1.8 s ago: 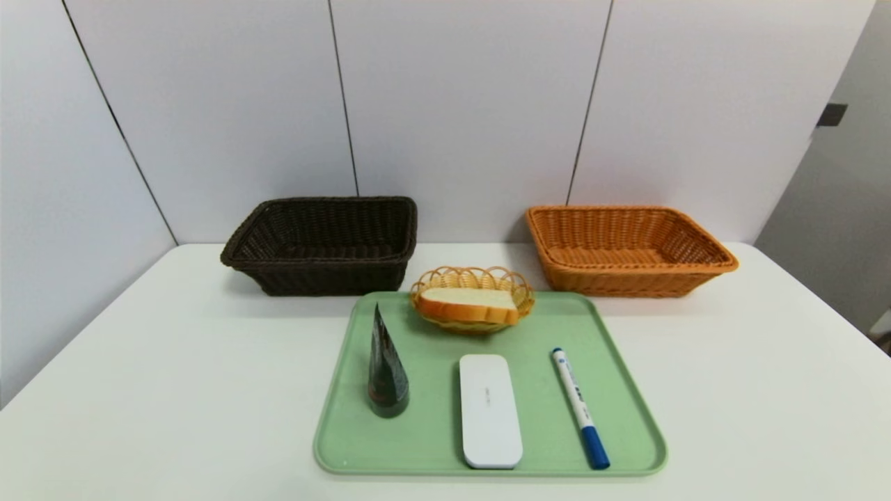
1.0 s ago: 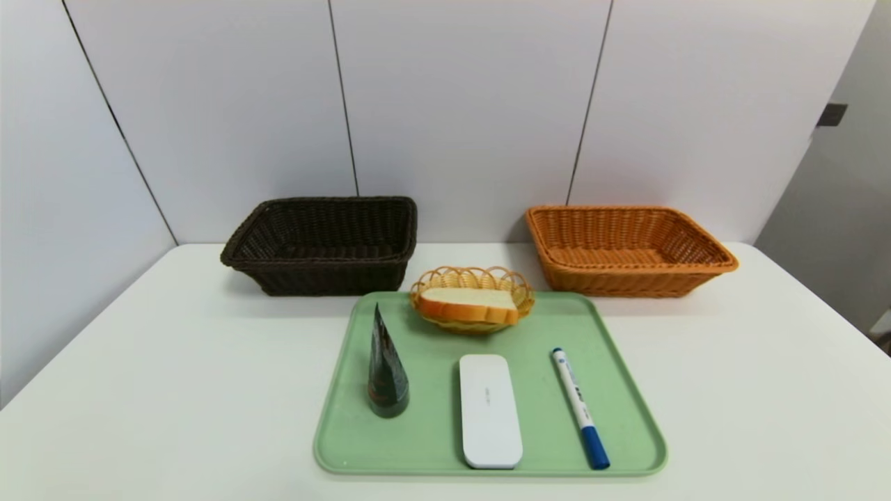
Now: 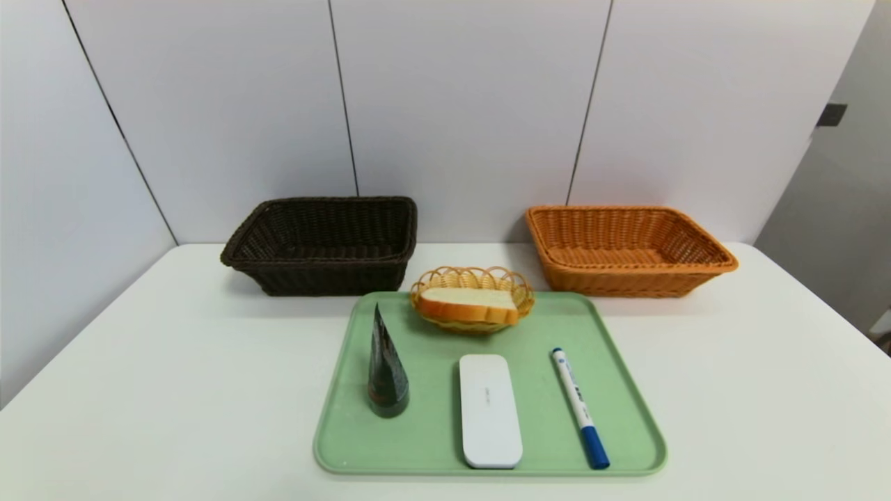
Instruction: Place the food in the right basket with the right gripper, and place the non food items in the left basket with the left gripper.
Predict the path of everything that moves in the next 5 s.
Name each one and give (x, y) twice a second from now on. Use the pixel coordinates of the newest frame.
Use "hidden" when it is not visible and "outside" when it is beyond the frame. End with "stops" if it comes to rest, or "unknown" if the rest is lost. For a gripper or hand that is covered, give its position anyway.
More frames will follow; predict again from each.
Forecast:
robot's left gripper: outside outside (45, 191) (208, 242) (220, 271) (219, 277) (217, 284) stops
robot's right gripper: outside outside outside (712, 191) (611, 247) (558, 291) (529, 296) (512, 307) (506, 300) stops

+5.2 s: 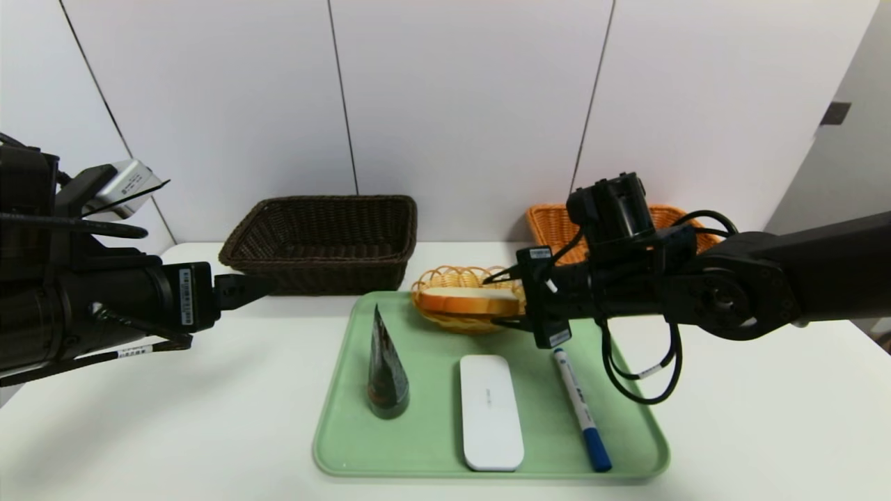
slice of bread: (469, 301) (468, 299) (468, 292) (486, 248) (604, 142) (659, 158) (661, 193) (645, 223) (633, 235) (630, 230) (626, 227)
robot's right gripper: (502, 300) (502, 303) (506, 284) (535, 240) (681, 115) (718, 150) (705, 188) (682, 215) (670, 227) (668, 216) (662, 218)

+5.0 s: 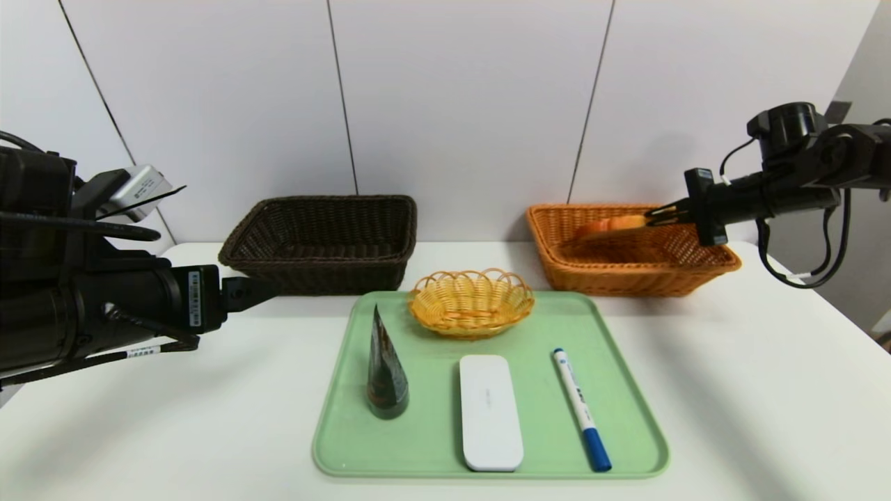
slice of bread: (626, 227) (623, 234) (626, 239) (619, 248) (613, 255) (613, 255) (613, 255) (613, 255) hidden hidden hidden
robot's left gripper: (224, 292) (226, 293) (224, 278) (225, 266) (229, 271) (231, 282) (225, 298) (217, 304) stops
robot's right gripper: (662, 218) (660, 224) (664, 212) (666, 159) (691, 211) (666, 281) (652, 340) (605, 360) (586, 375) (584, 377) (583, 384)

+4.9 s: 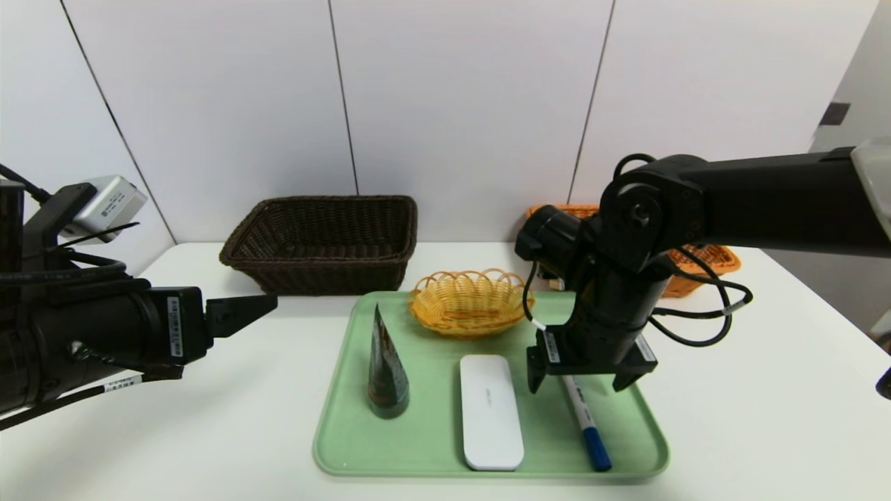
white marker with blue cap: (581, 409) (581, 409) (581, 409) (578, 405) (575, 401) (577, 374) (555, 273) (496, 179) (451, 181) (405, 184) (381, 191)
robot's right gripper: (583, 383) (579, 388) (576, 390) (574, 393) (575, 392) (581, 362) (575, 251) (491, 127) (419, 129) (393, 169) (384, 189)

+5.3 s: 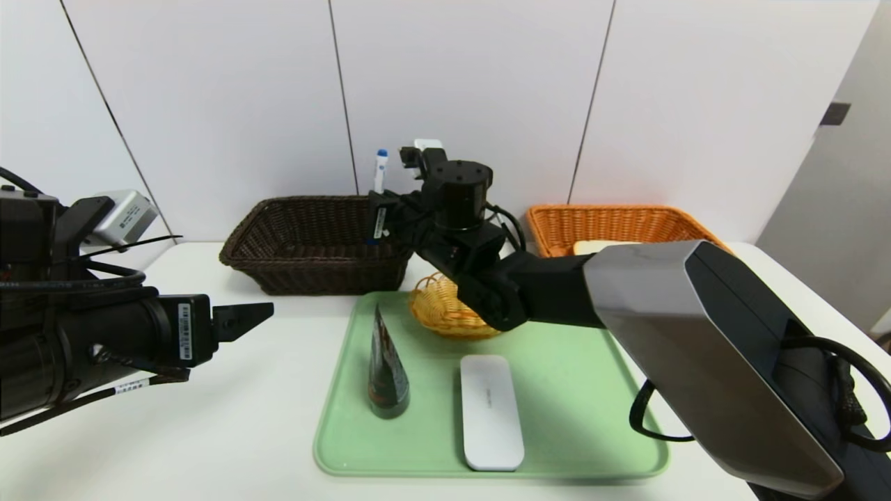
white marker with blue cap: (377, 198) (378, 211) (378, 224) (379, 237) stops
robot's left gripper: (211, 313) (211, 311) (207, 307) (196, 299) (190, 304) (210, 289) (211, 291) (191, 342) (215, 366) (253, 390) (308, 384)
robot's right gripper: (384, 197) (386, 207) (387, 195) (413, 140) (563, 149) (735, 164) (881, 219) (787, 219) (778, 226) (799, 227) (811, 229)

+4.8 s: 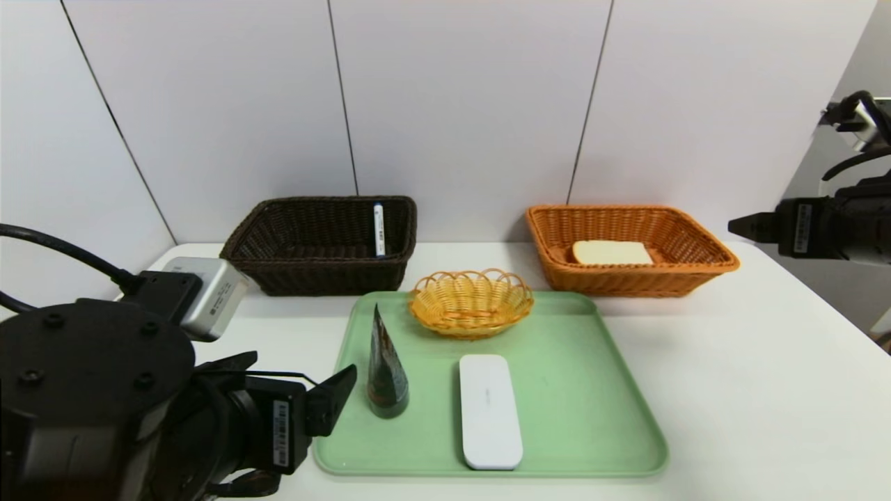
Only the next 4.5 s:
robot's left gripper: (290, 372) (322, 404) (359, 430) (386, 420) (385, 412) (384, 393) (388, 376) (390, 378) (392, 372) (393, 370)
robot's right gripper: (806, 229) (811, 234) (813, 234) (810, 234) (812, 235) (810, 241) (807, 242) (804, 245) stops

